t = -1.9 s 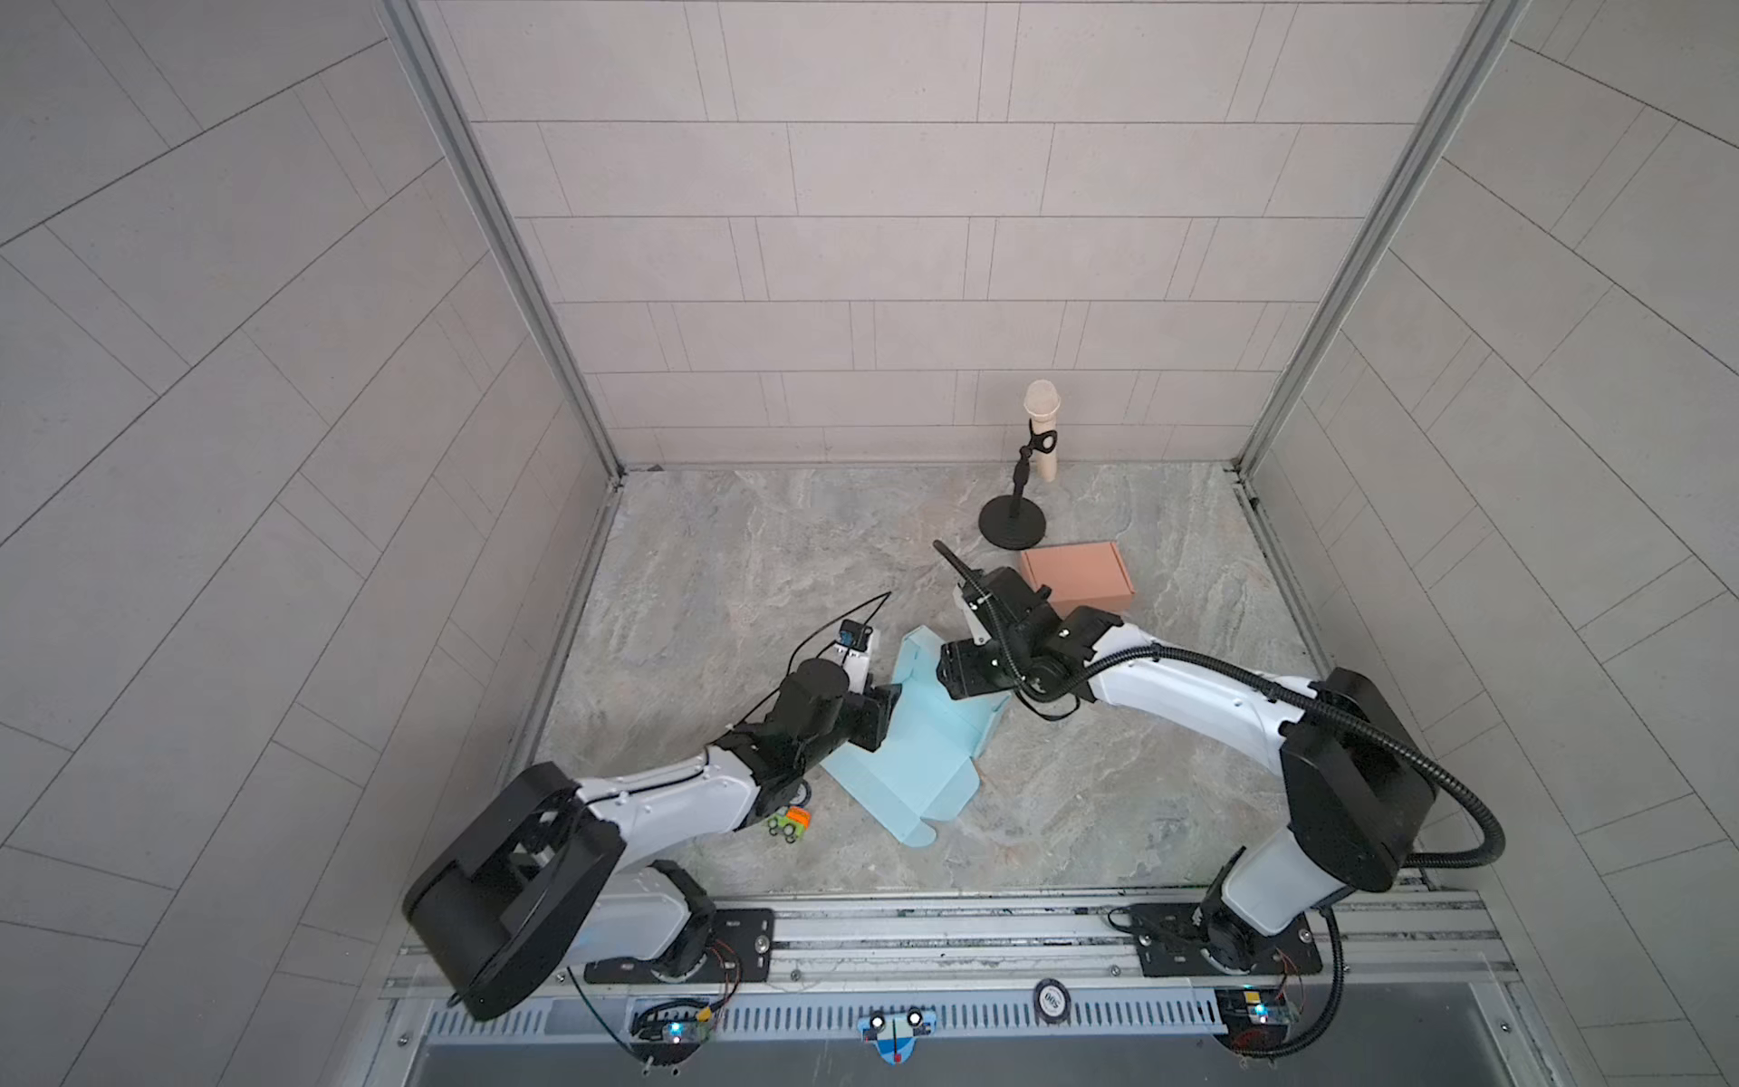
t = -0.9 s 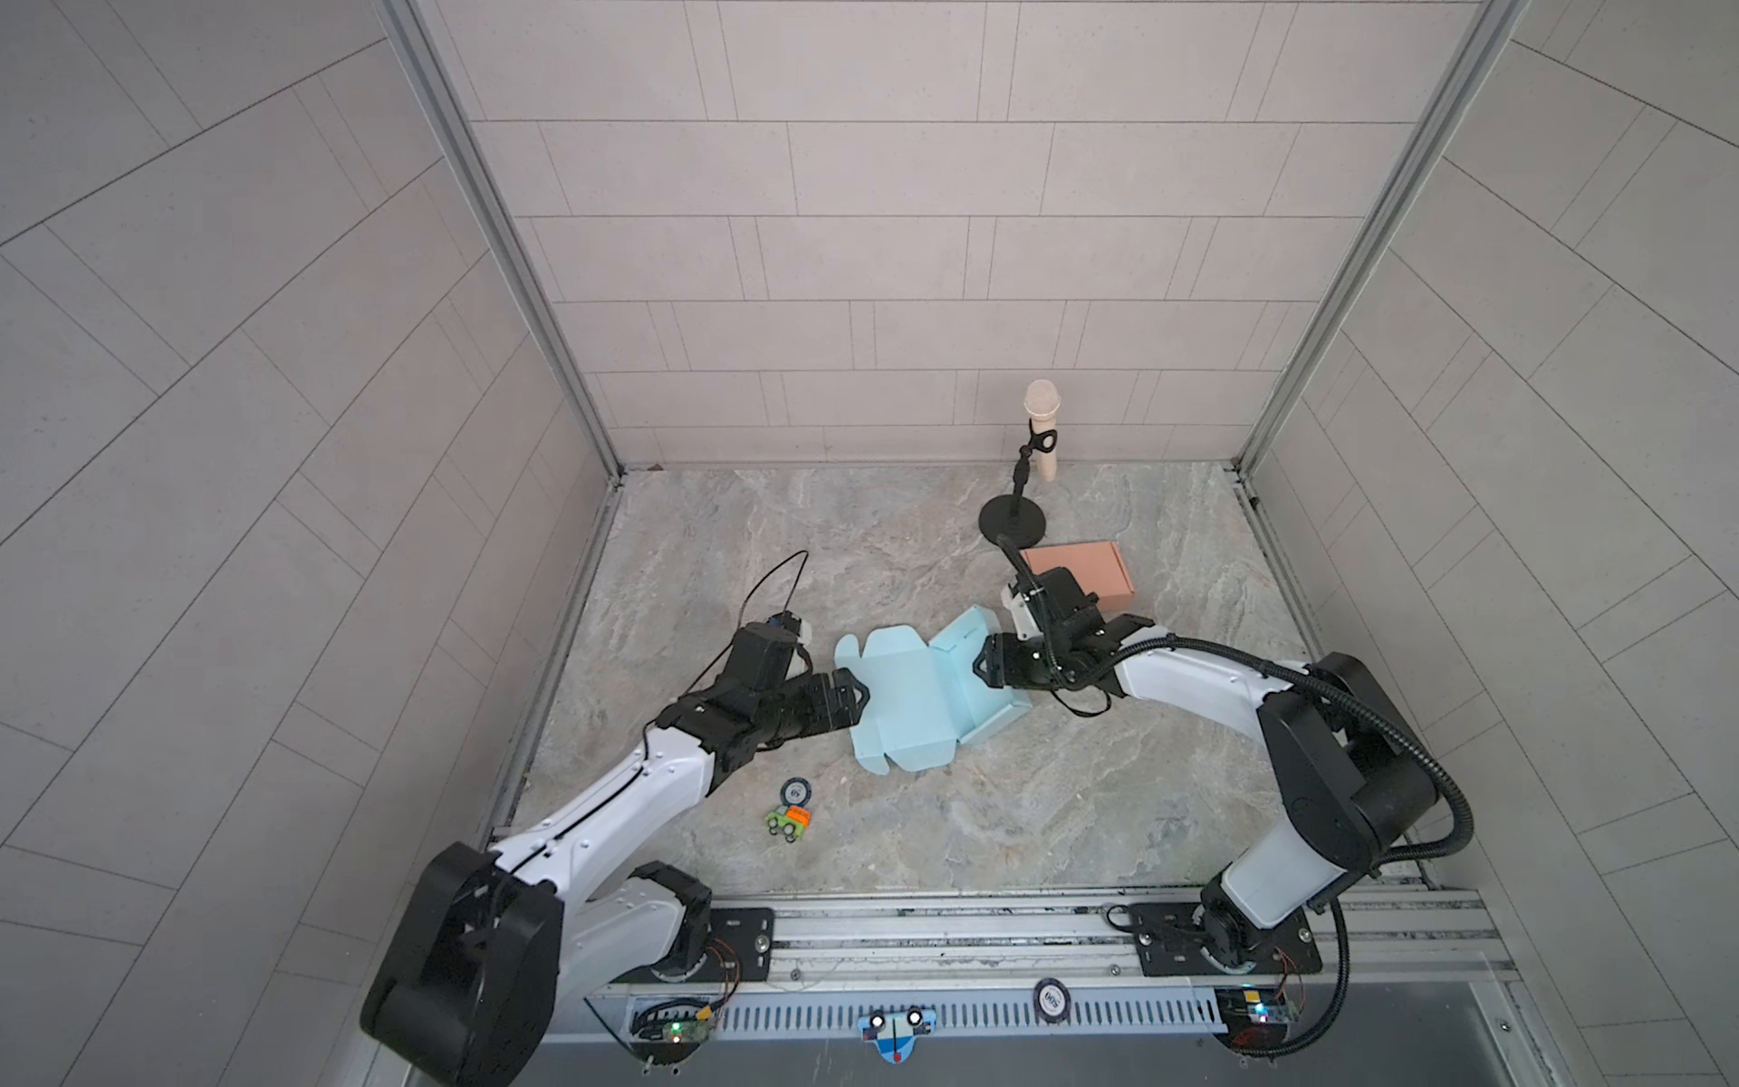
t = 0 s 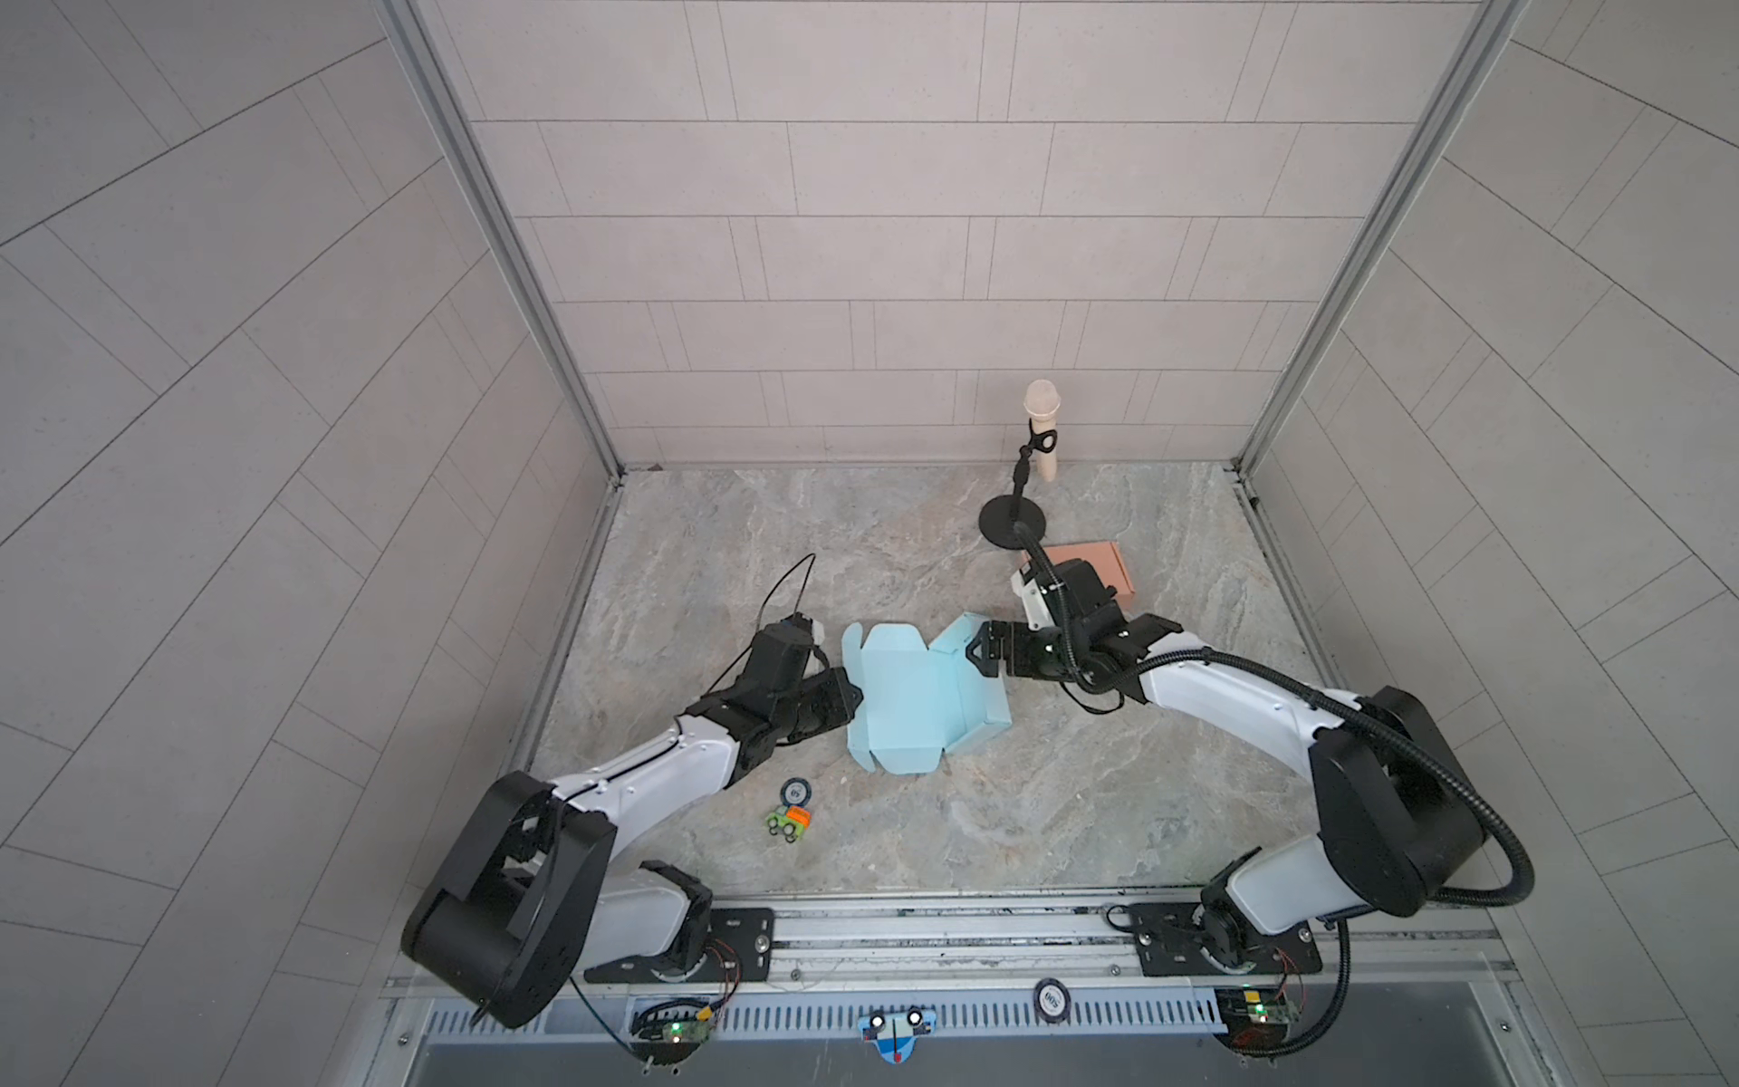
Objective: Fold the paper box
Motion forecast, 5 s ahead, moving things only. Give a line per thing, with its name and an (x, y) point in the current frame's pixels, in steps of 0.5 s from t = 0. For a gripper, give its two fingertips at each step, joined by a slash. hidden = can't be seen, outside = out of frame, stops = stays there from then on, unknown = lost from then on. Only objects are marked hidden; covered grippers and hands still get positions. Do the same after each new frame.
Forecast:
left gripper: (861, 693)/(856, 707) (856, 674)/(853, 690) (883, 660)/(878, 674) (890, 669)/(880, 683) (891, 671)/(880, 685) (905, 685)/(894, 698) (891, 670)/(886, 684) (890, 647)/(885, 660) (886, 652)/(880, 663) stops

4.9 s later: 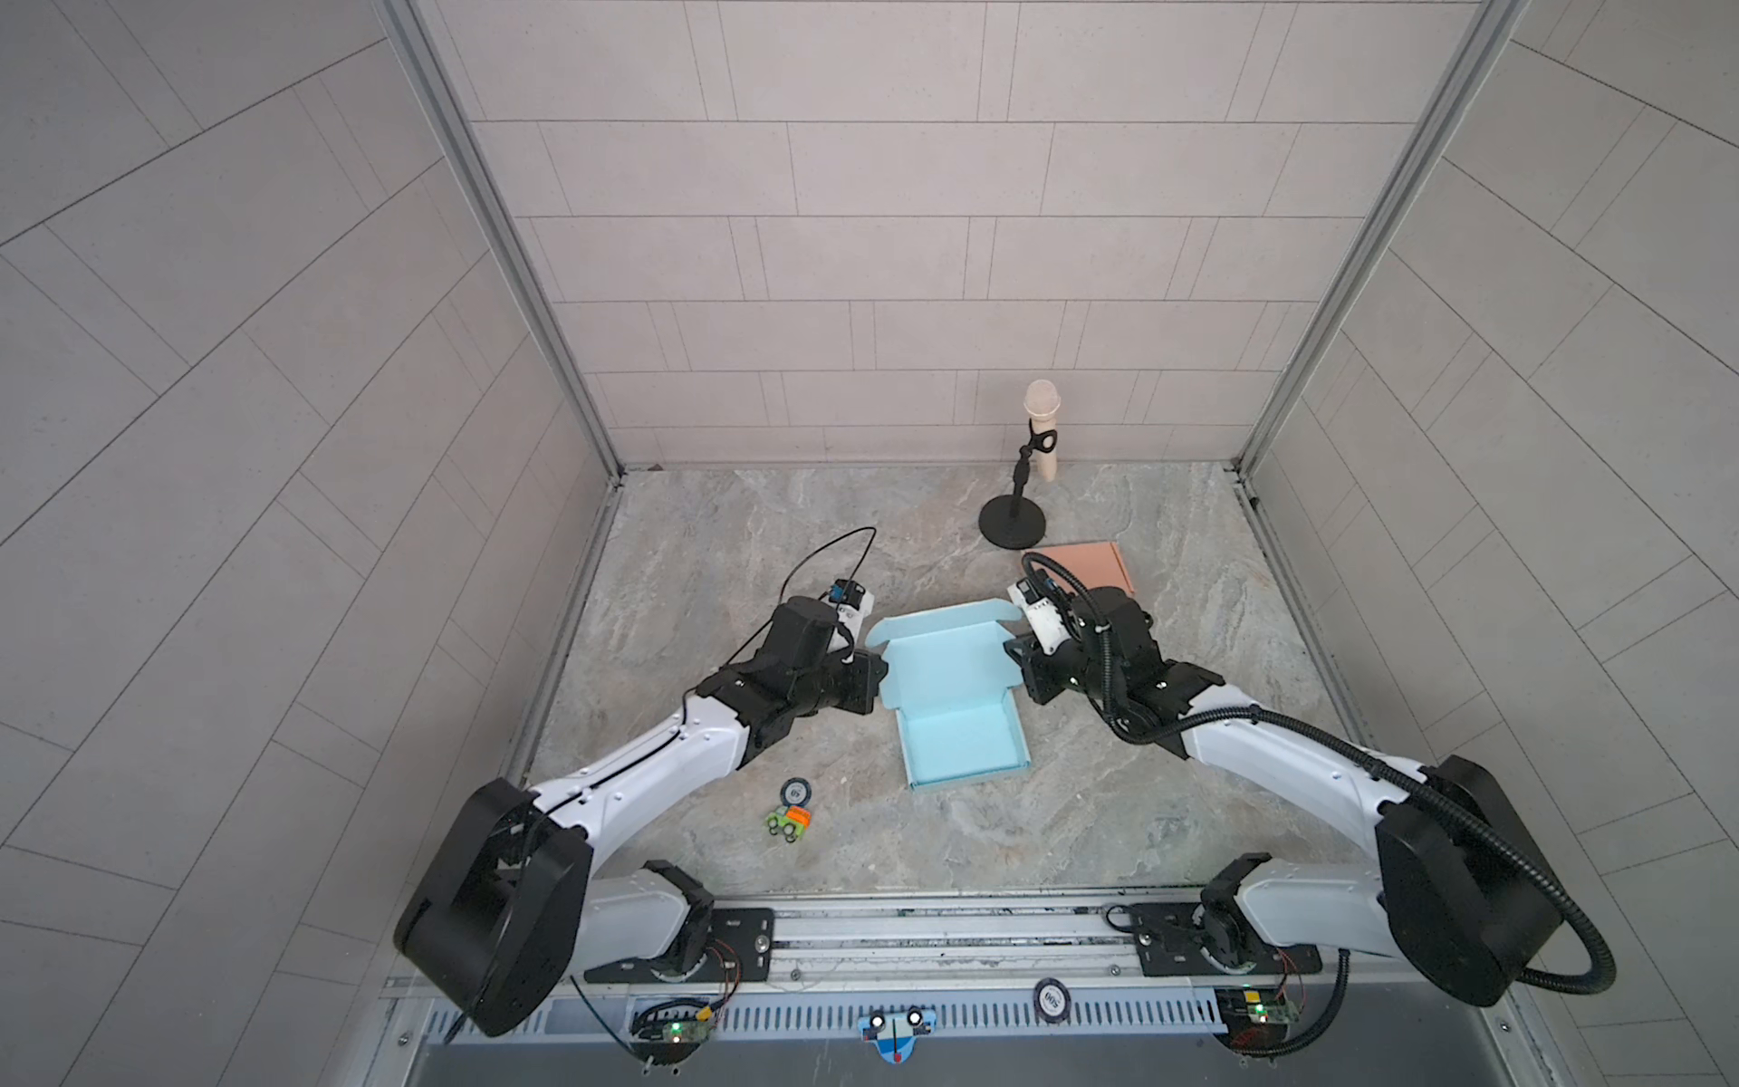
light blue paper box: (954, 696) (940, 678) (932, 662) (927, 649) (924, 660) (942, 677) (960, 697) (973, 725) stops
left gripper: (888, 663)/(883, 677) (882, 649)/(879, 665) (880, 641)/(879, 658) (880, 641)/(880, 658) (883, 671)/(883, 688) (897, 689)/(895, 704) (911, 711)/(908, 724) (928, 741)/(922, 752) (938, 754)/(926, 774) (967, 785)/(921, 851) (943, 660)/(910, 720)
right gripper: (1003, 641)/(1013, 658) (994, 641)/(1002, 660) (981, 640)/(989, 659) (970, 639)/(978, 658) (965, 658)/(973, 677) (980, 671)/(991, 693) (999, 676)/(1013, 707) (1022, 653)/(1042, 709) (1003, 663)/(1023, 714) (1003, 649)/(1016, 696) (997, 655)/(1013, 690)

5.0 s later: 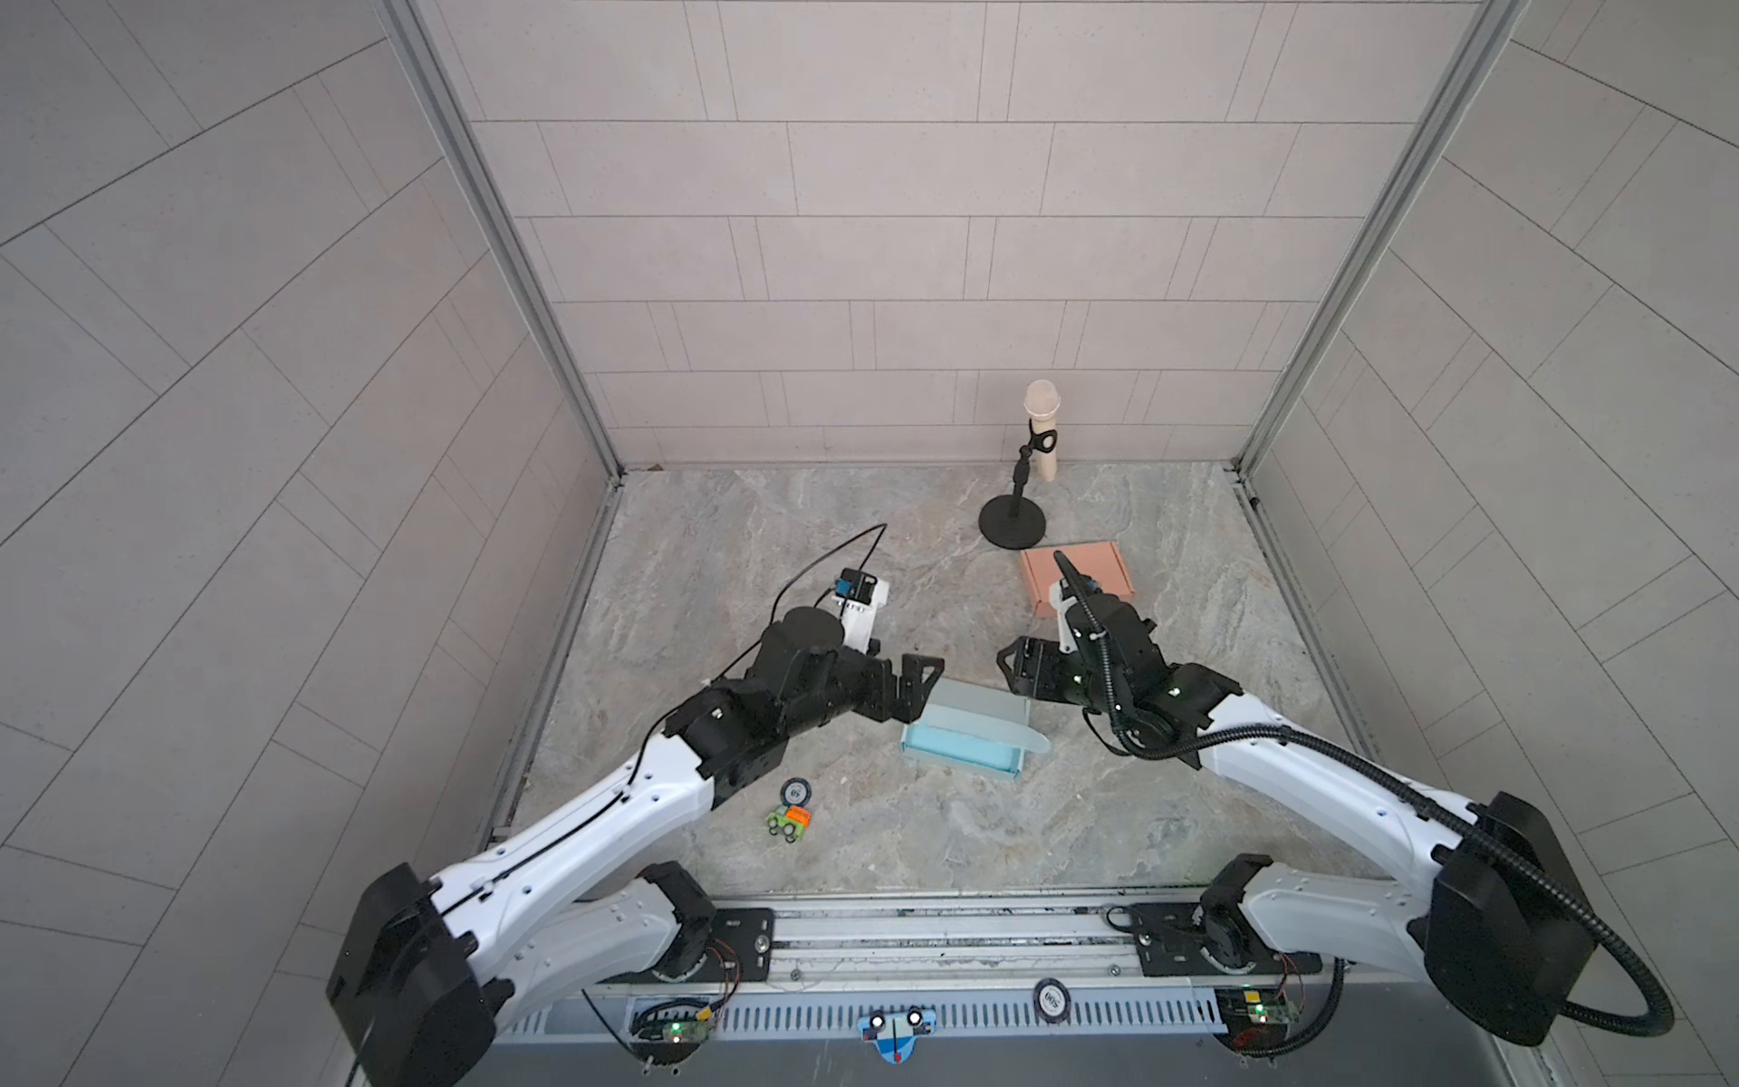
light blue paper box: (970, 726) (970, 726) (962, 736) (959, 747) (959, 745) (940, 712) (935, 703) stops
left gripper: (943, 660)/(910, 720) (932, 685)/(916, 720) (935, 717)/(921, 745) (924, 731)/(913, 761) (921, 731)/(910, 761) (908, 693)/(899, 717) (902, 681)/(894, 707) (888, 690)/(878, 720) (896, 710)/(884, 740) (904, 727)/(890, 757) (909, 731)/(896, 763)
right gripper: (997, 655)/(1013, 690) (997, 688)/(1013, 717) (989, 720)/(1005, 747) (986, 731)/(1000, 758) (978, 723)/(992, 750) (959, 698)/(970, 723) (957, 681)/(967, 709) (954, 688)/(962, 720) (951, 707)/(959, 740) (946, 723)/(954, 755) (939, 726)/(947, 759)

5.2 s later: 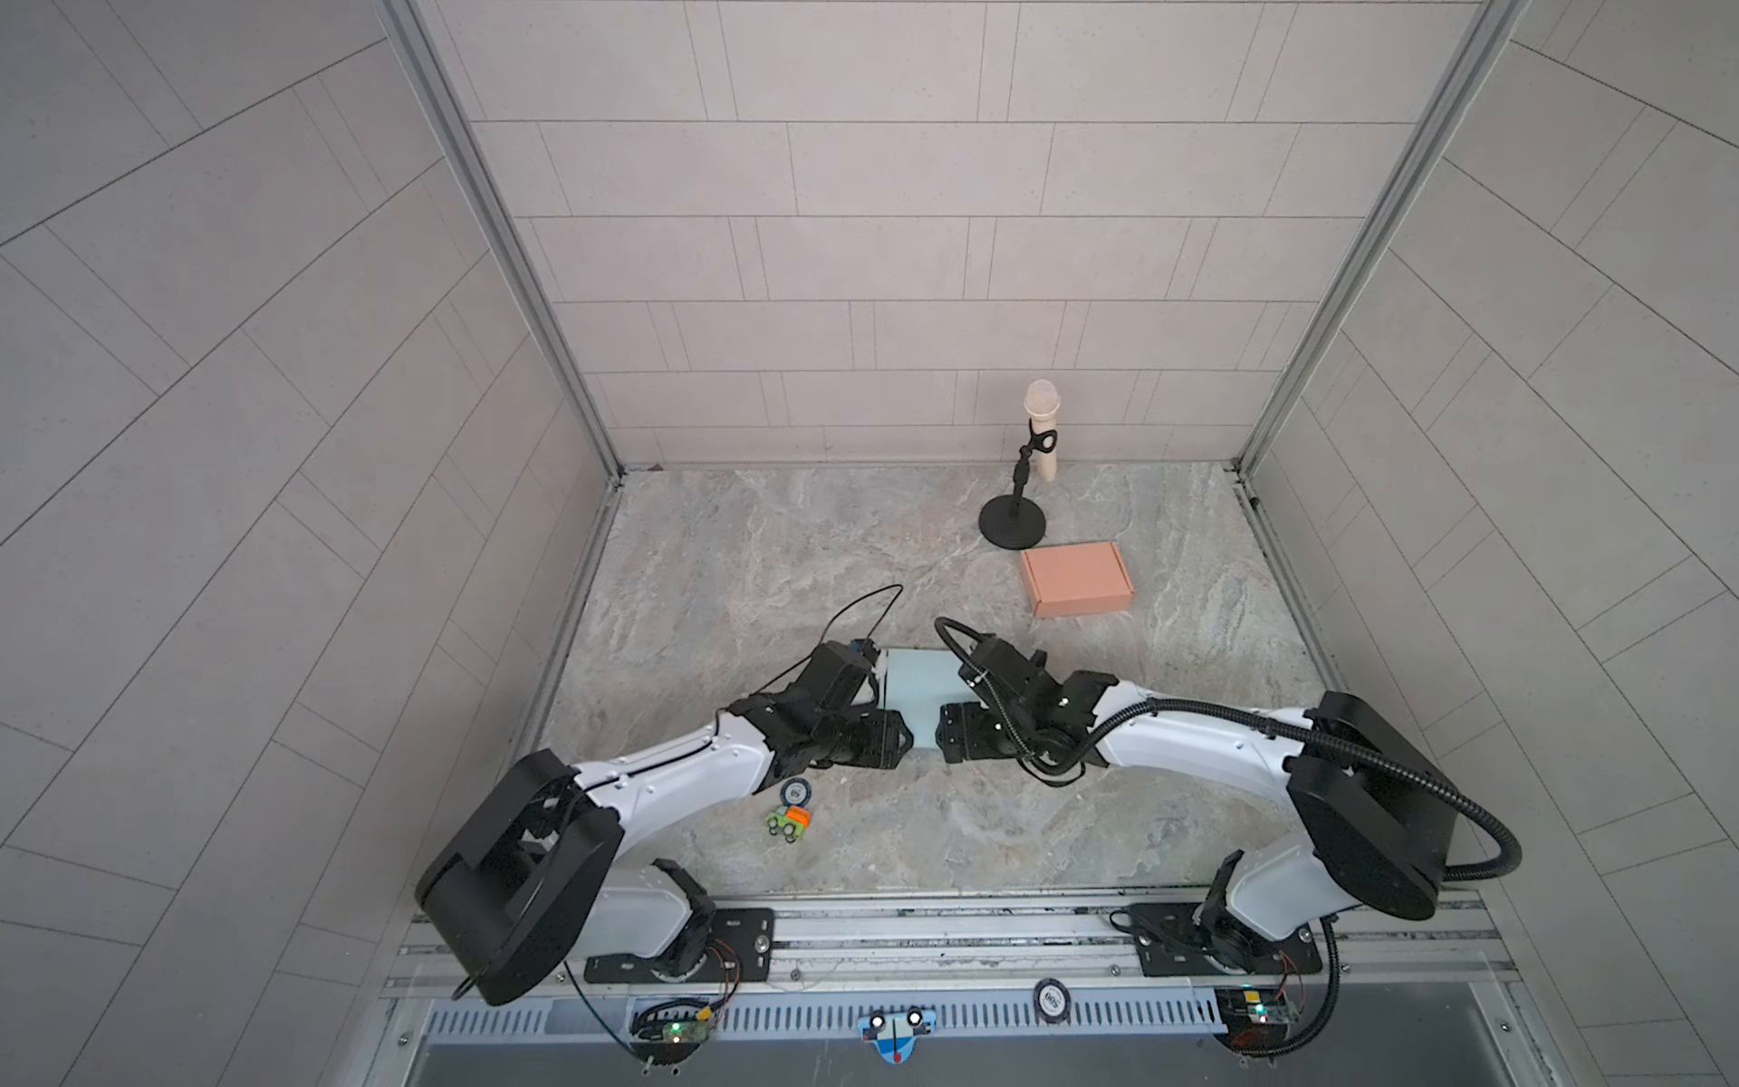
left gripper: (910, 731)/(897, 764) (905, 734)/(894, 766) (904, 731)/(893, 764) (903, 728)/(892, 761) (902, 726)/(891, 758) (905, 720)/(894, 753) (908, 717)/(897, 750) (910, 720)/(899, 753) (910, 720)/(899, 753) (905, 655)/(897, 685) (938, 610)/(929, 634)
right gripper: (937, 728)/(945, 761) (943, 734)/(951, 766) (952, 707)/(960, 744) (961, 681)/(969, 721) (970, 655)/(978, 698) (954, 630)/(962, 671) (943, 639)/(951, 677) (940, 639)/(951, 677) (940, 641)/(951, 679) (962, 647)/(973, 682) (974, 721)/(985, 751)

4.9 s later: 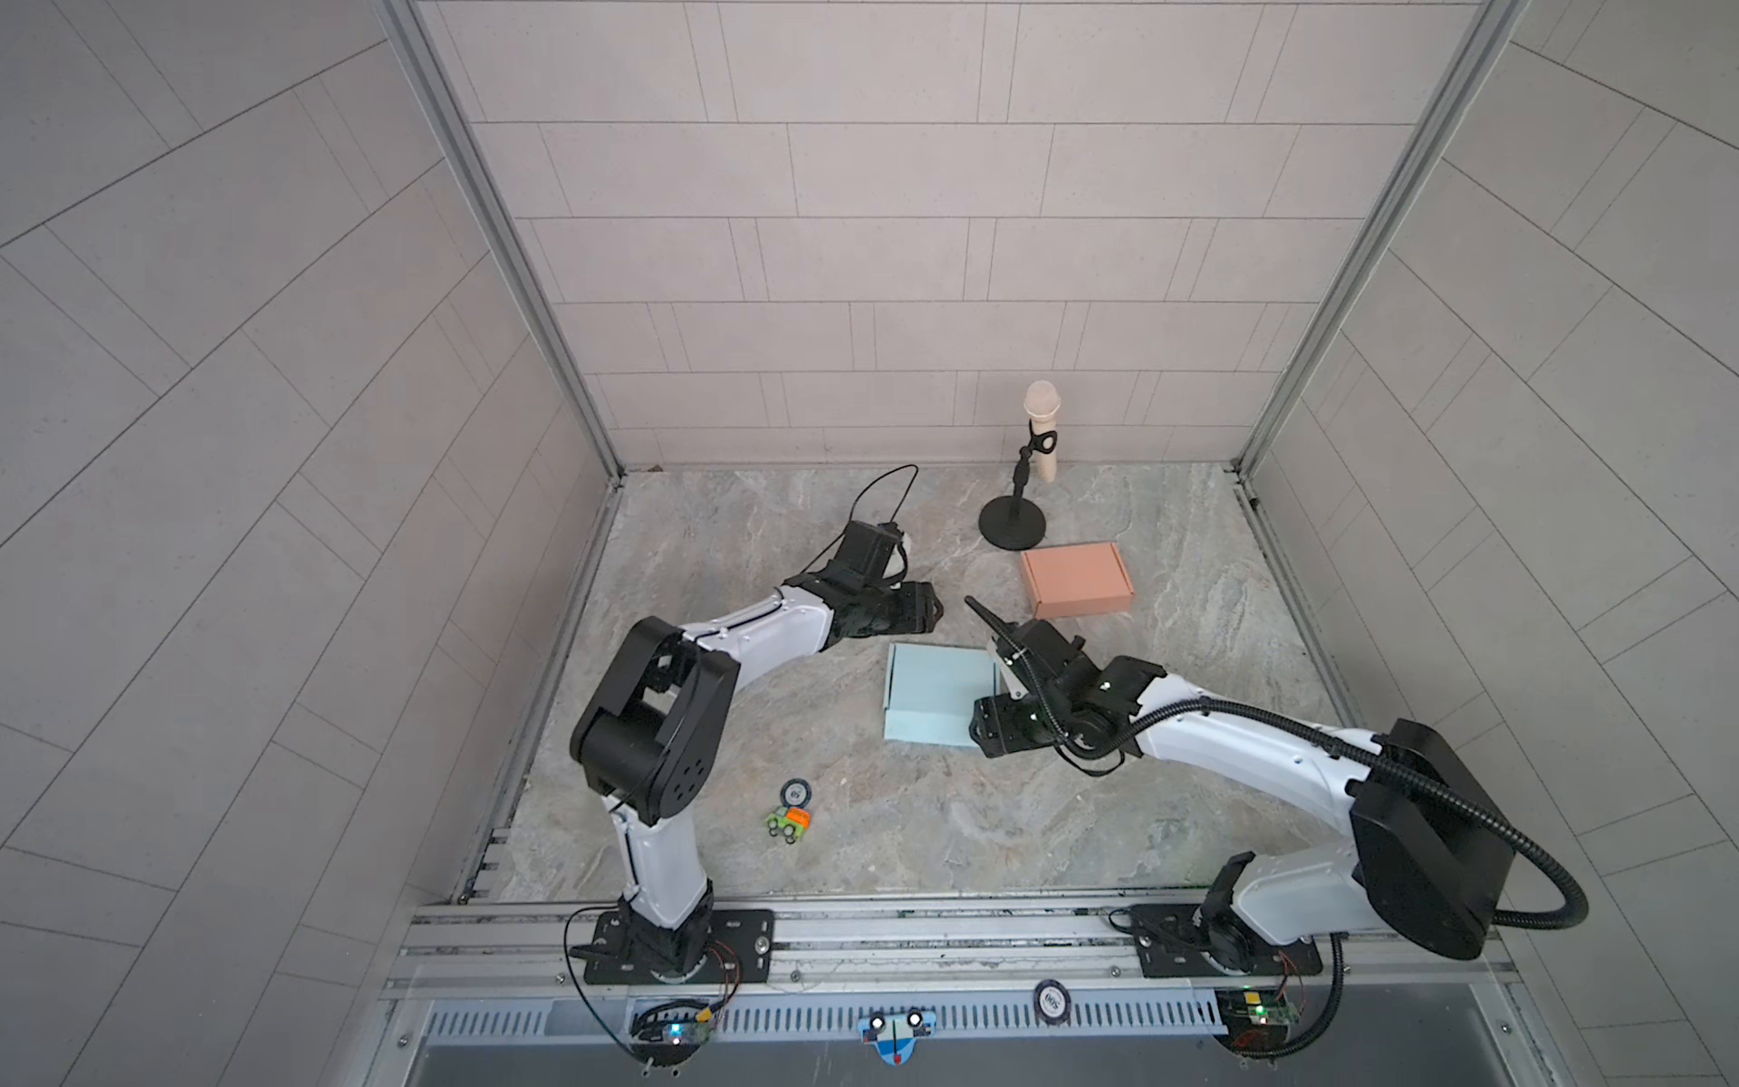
left gripper: (940, 603)/(932, 628) (929, 636)/(918, 658) (927, 699)/(916, 723) (924, 710)/(911, 739) (922, 720)/(906, 748) (925, 723)/(908, 752) (907, 692)/(892, 720) (906, 647)/(893, 668) (921, 634)/(905, 653) (926, 631)/(910, 650) (918, 644)/(902, 666)
right gripper: (973, 723)/(984, 753) (978, 715)/(989, 745) (981, 692)/(989, 722) (992, 692)/(1000, 722) (986, 713)/(992, 745) (978, 719)/(985, 754) (984, 702)/(990, 738) (979, 670)/(984, 705) (971, 646)/(979, 679) (970, 639)/(978, 674) (981, 655)/(989, 690)

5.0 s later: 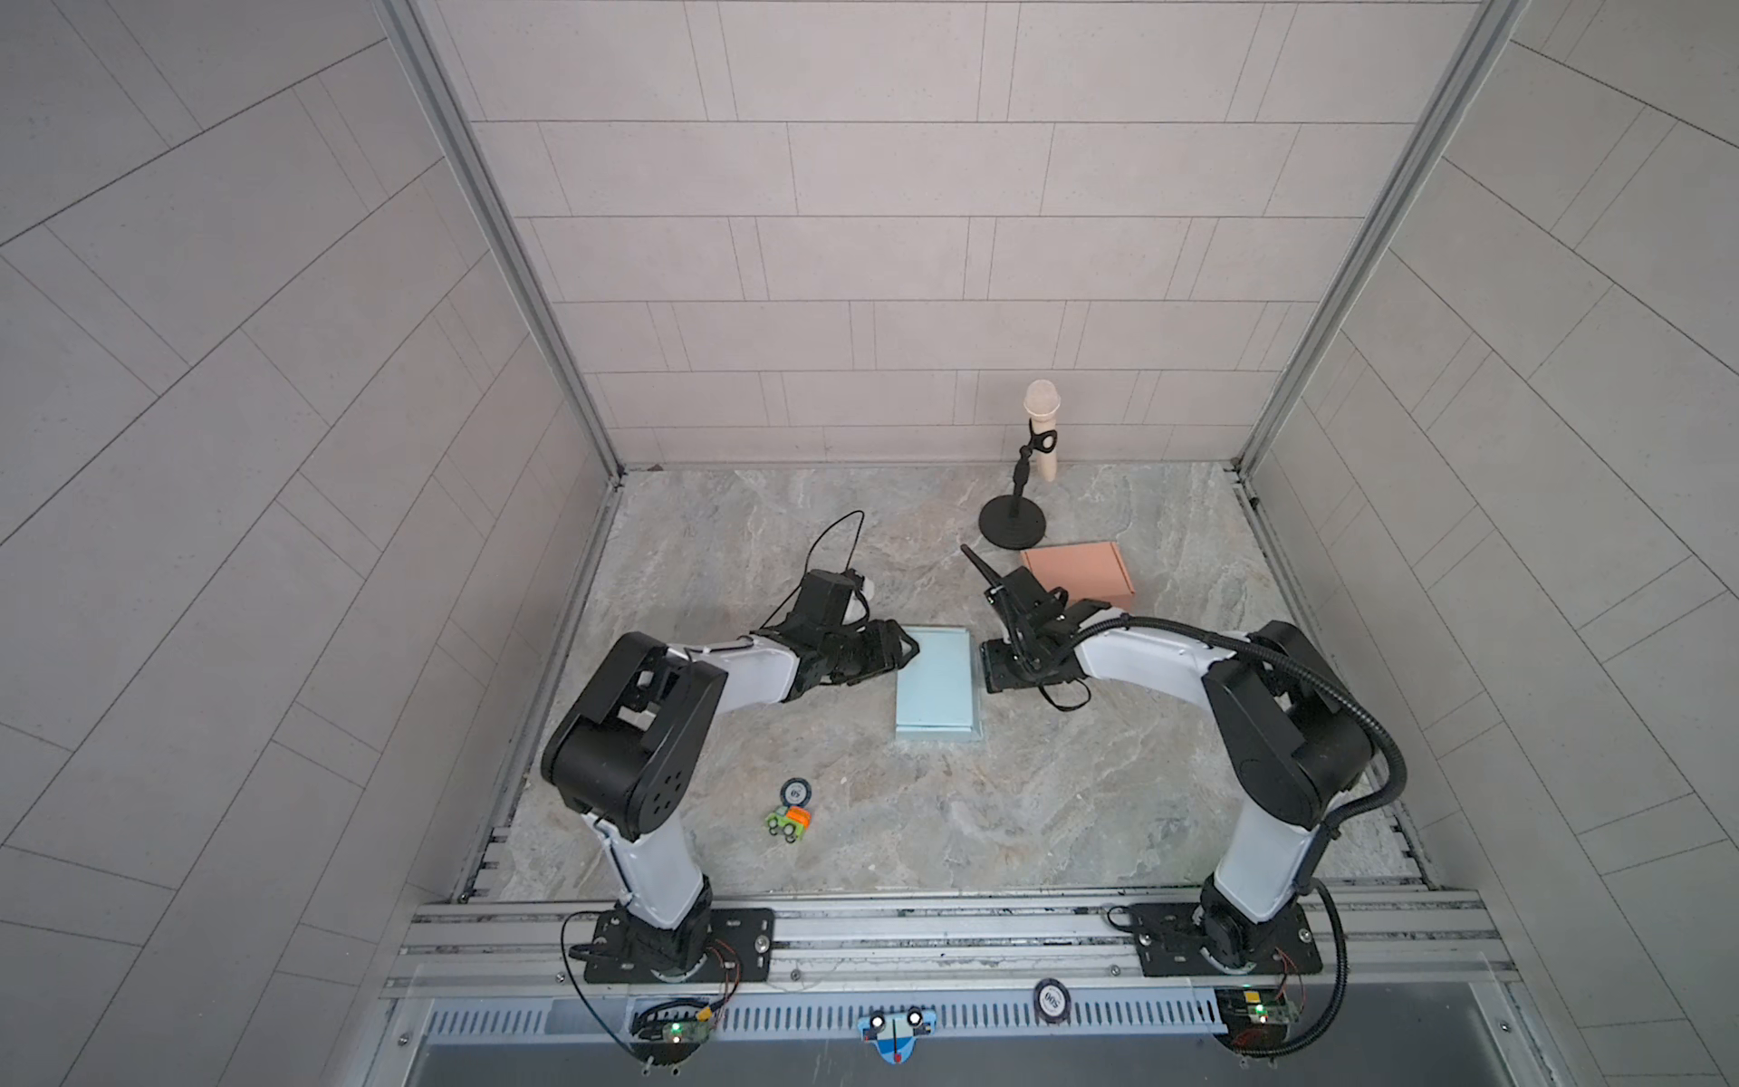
left gripper: (918, 644)/(902, 666) (927, 696)/(910, 717) (932, 712)/(916, 734) (933, 718)/(916, 741) (934, 724)/(916, 749) (935, 715)/(916, 739) (935, 701)/(916, 726) (935, 688)/(916, 712) (931, 670)/(912, 693) (927, 653)/(908, 673) (927, 639)/(908, 658)
right gripper: (981, 655)/(989, 690) (981, 693)/(989, 728) (975, 701)/(984, 736) (979, 713)/(986, 749) (983, 726)/(988, 761) (985, 718)/(991, 753) (987, 706)/(994, 739) (989, 693)/(997, 726) (987, 676)/(994, 708) (985, 660)/(991, 691) (981, 641)/(986, 671)

